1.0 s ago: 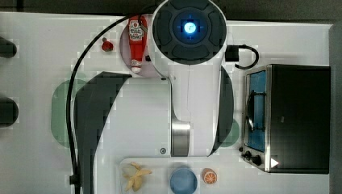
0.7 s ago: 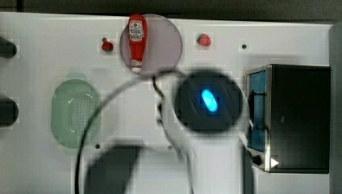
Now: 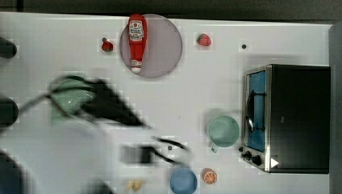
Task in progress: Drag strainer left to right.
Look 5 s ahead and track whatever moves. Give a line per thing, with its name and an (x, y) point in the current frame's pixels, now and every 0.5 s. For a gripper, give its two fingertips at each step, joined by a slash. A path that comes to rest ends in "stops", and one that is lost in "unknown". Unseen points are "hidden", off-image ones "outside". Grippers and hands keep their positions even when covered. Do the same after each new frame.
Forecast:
green oval strainer: (76, 114) (76, 114) (76, 114) (76, 114) (80, 115) (91, 114) (101, 114) (122, 113) (149, 112) (168, 112) (179, 114)
gripper: (135, 143)/(106, 113) (73, 148)/(57, 125) (56, 147)/(49, 121) (79, 144)/(77, 121) (98, 131)/(99, 109) (99, 129)/(100, 107) (114, 131)/(115, 109) (137, 126)/(139, 104) (162, 128)/(165, 107) (180, 127)/(182, 106) (190, 126)/(191, 105)

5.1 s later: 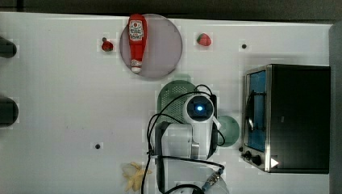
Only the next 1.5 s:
gripper: (194, 128)/(194, 107) (191, 124)/(184, 102) (199, 129)/(184, 102) (204, 148)/(181, 115)

